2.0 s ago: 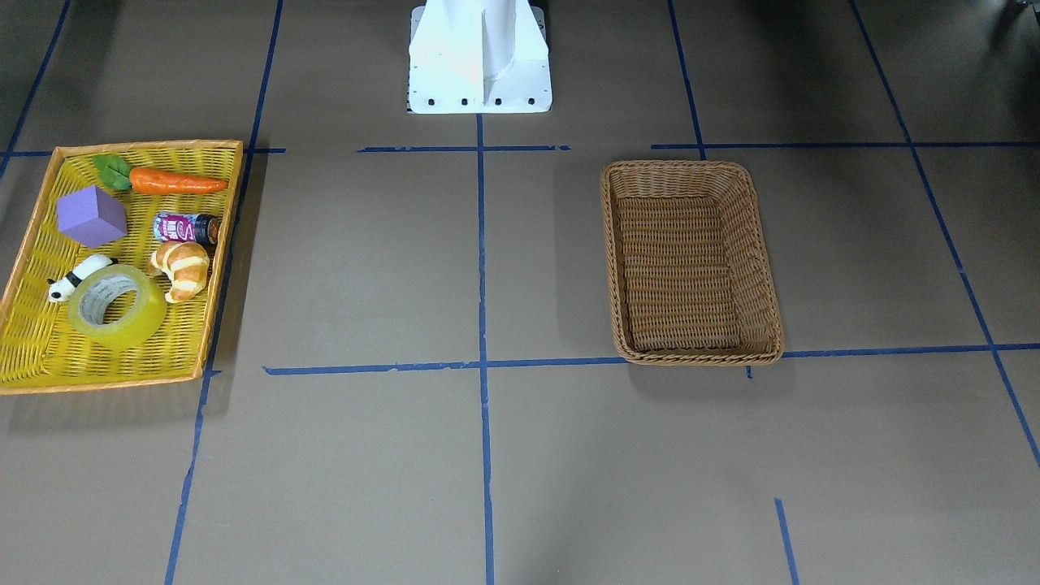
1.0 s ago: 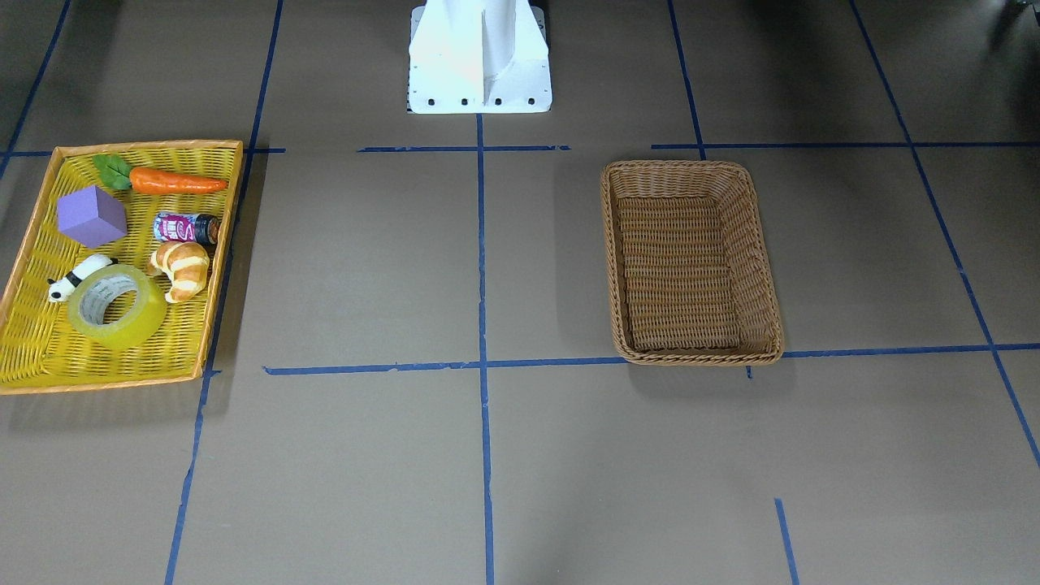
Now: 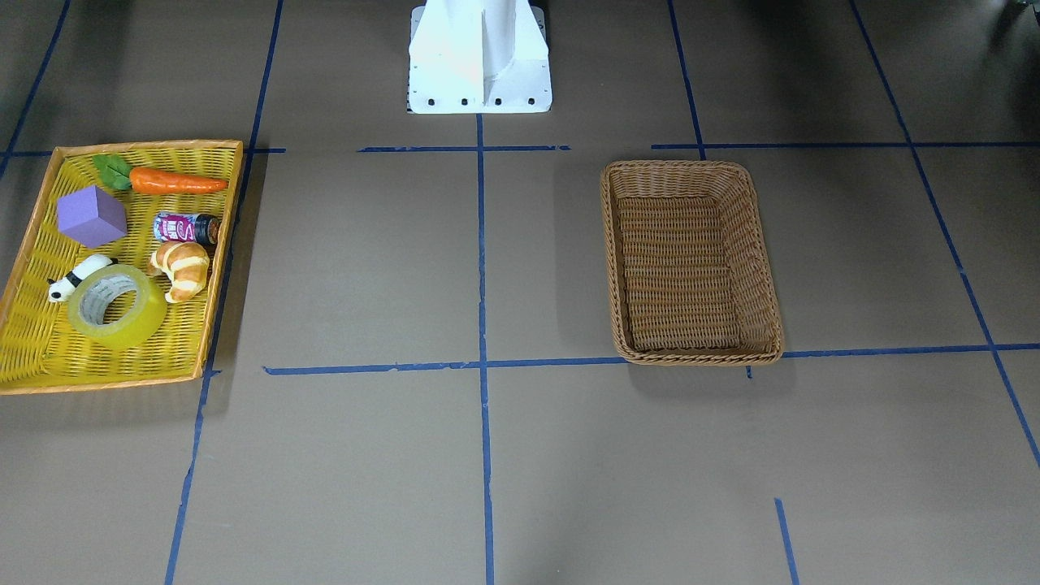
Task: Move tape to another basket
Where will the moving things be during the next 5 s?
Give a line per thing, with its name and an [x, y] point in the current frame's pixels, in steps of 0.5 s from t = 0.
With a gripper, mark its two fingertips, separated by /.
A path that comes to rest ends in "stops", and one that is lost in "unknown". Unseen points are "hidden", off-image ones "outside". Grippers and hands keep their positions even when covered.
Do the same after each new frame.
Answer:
yellow tape roll: [117, 307] [117, 307] [117, 307] [117, 307] [117, 308] [118, 310] [118, 311] [140, 306] [171, 299] [228, 273] [321, 224]
robot's left gripper: outside outside outside outside outside outside outside outside outside outside/[1007, 266] [891, 266]/[848, 266]
robot's right gripper: outside outside [59, 315]/outside [109, 310]/[45, 325] [115, 312]/[53, 326] [122, 316]/[64, 329] [101, 323]/[87, 326] [90, 319]/[76, 323] [113, 315]/[99, 319] [230, 284]/[217, 286] [325, 239]/[315, 242]

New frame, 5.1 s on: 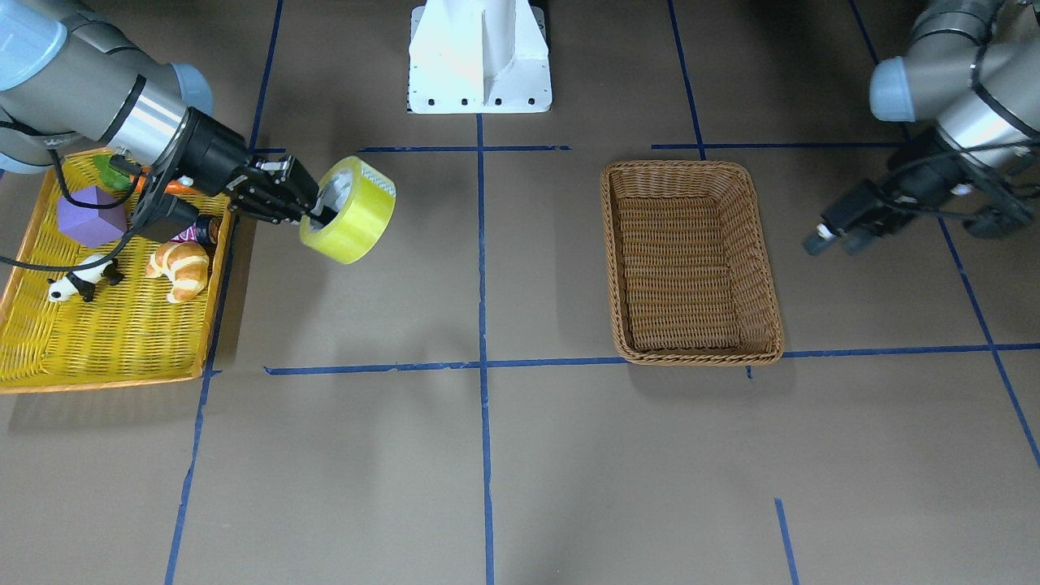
yellow tape roll: [348, 210] [382, 126] [410, 59] [425, 33] [437, 24] [448, 18] [460, 11] [464, 9] [467, 7] [469, 6] [480, 9]
robot's left gripper: [843, 250]/[807, 249] [737, 171]/[716, 159] [678, 109]/[669, 84] [605, 55]/[608, 23] [526, 15]/outside outside outside outside outside outside outside
robot's right gripper: [339, 223]/[330, 227] [374, 143]/[368, 151] [422, 71]/[419, 81] [434, 45]/[432, 56] [437, 42]/[436, 53] [453, 33]/[451, 44] [466, 25]/[464, 36] [468, 22]/[467, 33] [472, 21]/[471, 31] [473, 20]/[471, 31] [462, 4]/[456, 47]

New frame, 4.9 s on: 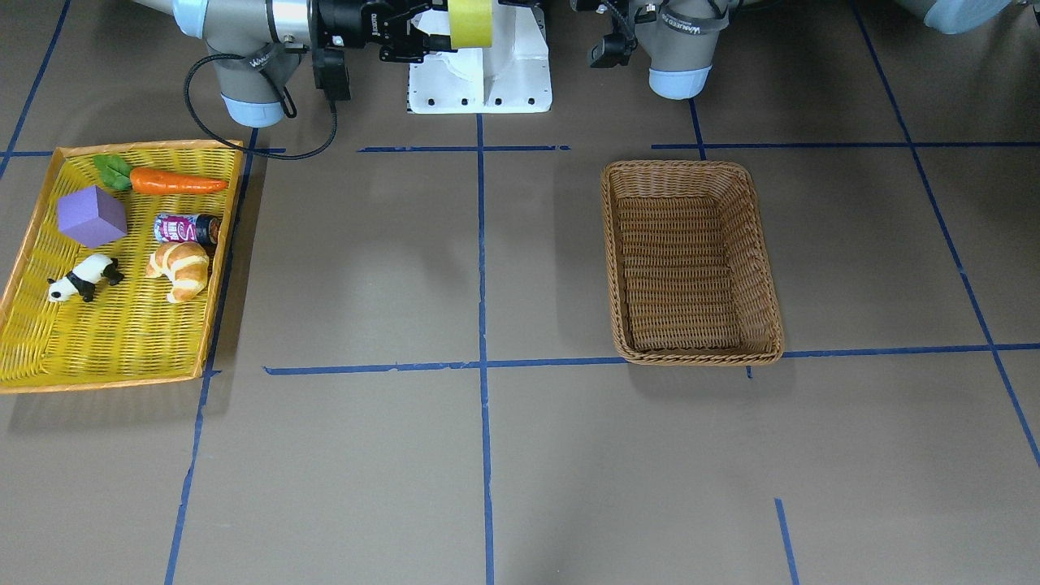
yellow tape roll: [471, 5] [503, 20] [535, 36] [593, 107] [651, 179] [700, 240] [699, 233] [698, 227] [693, 227] [681, 240] [681, 239]
robot's left gripper: outside outside [525, 21]/[525, 14] [589, 108]/[586, 103] [638, 184]/[631, 181] [680, 239]/[670, 237] [657, 239]/[645, 239] [663, 220]/[651, 220] [677, 226]/[664, 226] [700, 231]/[654, 233] [772, 239]/[713, 238]
robot's right gripper: [467, 9]/[462, 43] [461, 3]/[456, 47] outside/[452, 45] [424, 65]/[410, 108] [358, 204]/[316, 230] [236, 288]/[172, 307] [94, 305]/[14, 326] [48, 308]/outside [12, 315]/outside outside outside

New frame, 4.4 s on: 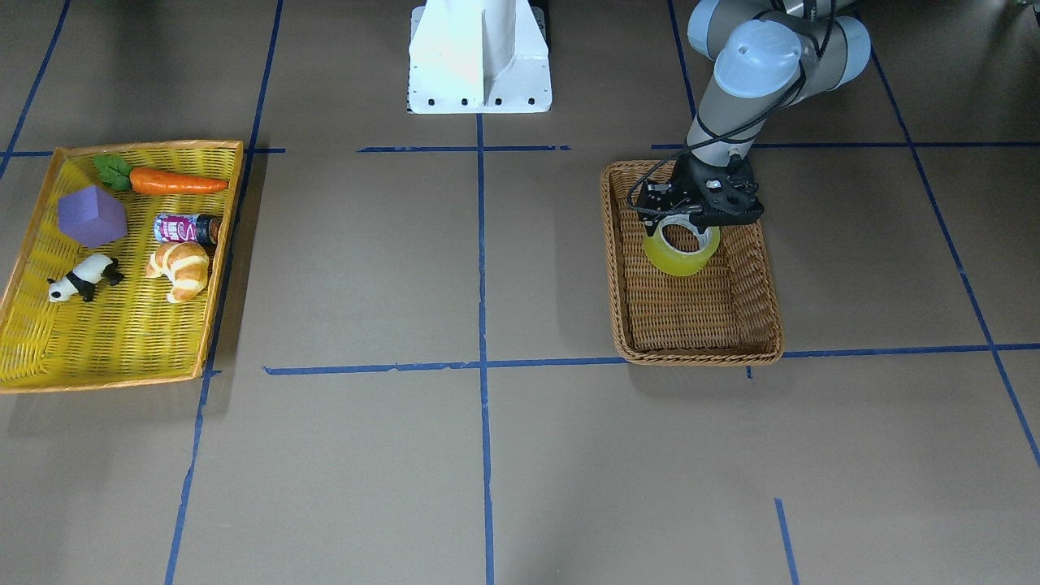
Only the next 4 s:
robot's left gripper: [696, 231]/[654, 233] [755, 237]/[697, 236] [916, 245]/[850, 240] outside/[1002, 225] outside/[1034, 218] outside outside outside outside

